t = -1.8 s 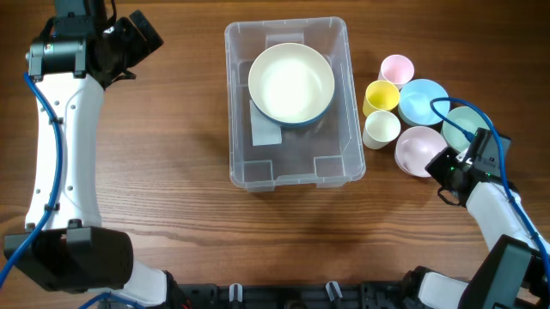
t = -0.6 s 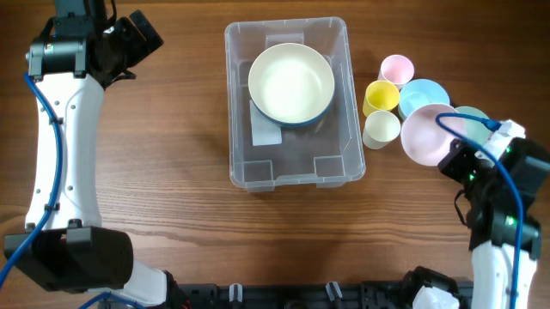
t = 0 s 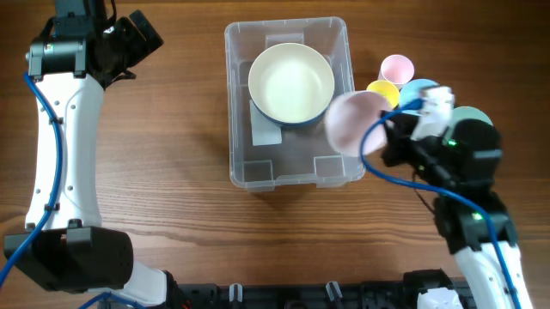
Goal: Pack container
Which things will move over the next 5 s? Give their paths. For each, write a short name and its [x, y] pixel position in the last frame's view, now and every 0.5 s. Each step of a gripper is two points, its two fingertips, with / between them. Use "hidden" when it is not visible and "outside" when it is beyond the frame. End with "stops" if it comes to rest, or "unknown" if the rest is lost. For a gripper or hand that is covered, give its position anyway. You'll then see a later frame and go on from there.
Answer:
pink bowl: [357, 123] [308, 136] [269, 147] stops
green bowl: [467, 130] [467, 130] [467, 130] [467, 130] [467, 130] [467, 130] [467, 130] [467, 130] [462, 135] [469, 129] [421, 103]
robot's right gripper: [382, 112]/[382, 112] [303, 125]/[303, 125] [289, 126]/[289, 126] [282, 132]/[285, 129] [274, 138]/[286, 128] [339, 102]/[353, 100] [495, 115]/[521, 139] [475, 137]/[497, 162] [476, 153]/[478, 156] [482, 153]/[482, 153] [454, 102]/[455, 102]

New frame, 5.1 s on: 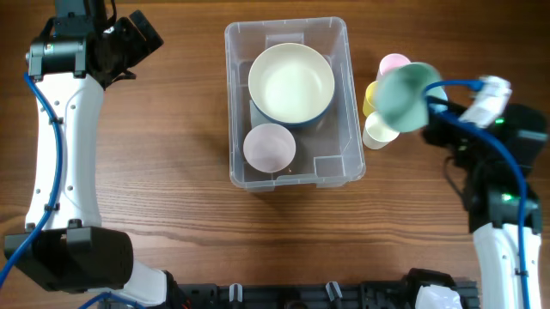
green bowl: [408, 97] [293, 139] [278, 144] [269, 147] stops
robot's right gripper: [426, 99]/[426, 99] [310, 124]/[310, 124] [284, 126]/[285, 125] [280, 127]/[295, 119] [379, 98]/[399, 100] [440, 106]/[460, 116] [433, 117]/[457, 129] [456, 113]/[478, 129] [438, 113]/[459, 128] [438, 121]/[439, 121] [465, 109]/[465, 110]

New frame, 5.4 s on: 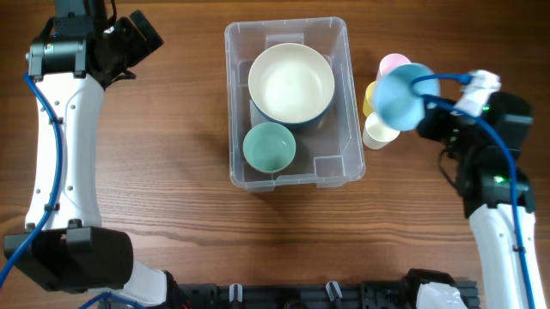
light blue bowl: [406, 96] [313, 131] [276, 148] [270, 149] stops
cream cup: [381, 130] hidden [381, 130] [381, 130] [381, 130] [381, 130] [381, 130] [382, 130] [390, 122] [382, 115] [347, 131]
robot's right gripper: [422, 98]/[422, 98] [330, 118]/[330, 118] [285, 138]/[285, 137] [291, 130]/[292, 130] [280, 128]/[301, 119] [339, 112]/[362, 111] [402, 117]/[425, 124] [397, 133]/[404, 135] [402, 140]/[402, 140] [412, 108]/[412, 108] [350, 130]/[350, 130]

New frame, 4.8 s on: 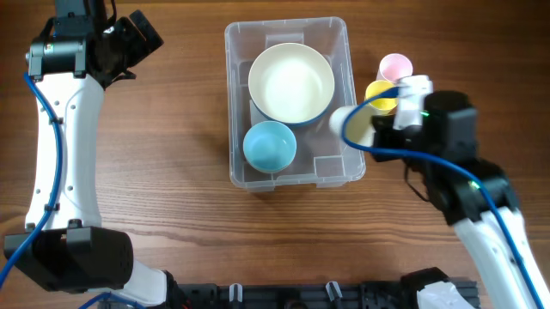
cream cup: [355, 125] [334, 141] [327, 145] [321, 147] stops
yellow cup: [381, 99] [381, 99] [381, 99] [381, 99] [381, 99] [381, 99] [382, 101] [388, 93] [365, 110] [334, 134] [327, 141]
robot's right gripper: [373, 119]/[373, 119] [341, 140]/[341, 140] [335, 139]/[346, 136] [334, 122]/[346, 118] [397, 88]/[413, 91] [396, 96]/[411, 100] [397, 106]/[397, 106] [409, 95]/[409, 95] [369, 120]/[369, 120] [344, 134]/[344, 134] [345, 138]/[346, 138]

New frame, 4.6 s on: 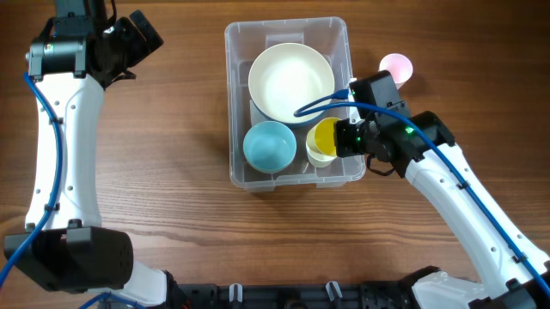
pink cup: [394, 72] [394, 72] [394, 72] [394, 72] [393, 74] [394, 79] [406, 75] [386, 116] [335, 141] [333, 139] [326, 144]
robot's right gripper: [343, 134]/[344, 134] [347, 138]/[347, 138] [335, 129]/[353, 127] [387, 67]/[406, 71] [407, 70]/[423, 76] [405, 82]/[407, 83] [420, 77]/[420, 77] [401, 114]/[401, 114] [351, 136]/[351, 136] [349, 136]/[350, 136] [338, 129]/[357, 126]

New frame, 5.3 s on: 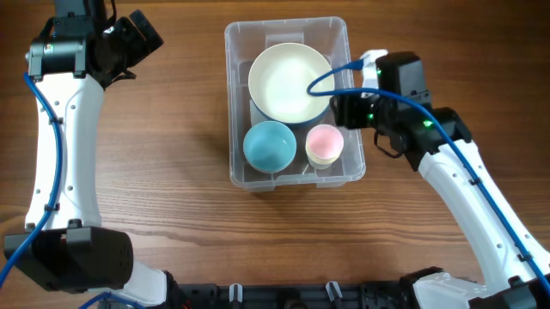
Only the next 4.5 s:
robot's right gripper: [334, 99]/[365, 96] [368, 73]/[415, 77] [372, 73]/[418, 77] [372, 73]/[418, 77] [372, 73]/[418, 77] [406, 61]/[461, 68] [502, 207]/outside [460, 162]/[511, 175] [425, 145]/[469, 151] [409, 149]/[456, 153]

